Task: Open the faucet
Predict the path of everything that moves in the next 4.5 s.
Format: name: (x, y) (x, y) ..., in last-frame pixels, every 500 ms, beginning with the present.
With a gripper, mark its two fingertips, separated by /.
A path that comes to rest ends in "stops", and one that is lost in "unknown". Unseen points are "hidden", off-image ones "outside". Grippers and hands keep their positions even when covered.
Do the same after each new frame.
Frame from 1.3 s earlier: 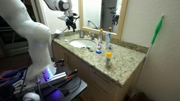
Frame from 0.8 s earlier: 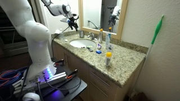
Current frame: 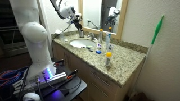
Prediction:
black robot gripper: (79, 30)/(82, 31) (82, 30)/(85, 31) (85, 29)/(88, 31) (87, 31)/(90, 32) (88, 32)/(91, 33) (89, 33)/(91, 34) (90, 34)/(91, 34) (90, 32)/(91, 32) (90, 25)/(91, 25) (90, 21)/(90, 21)

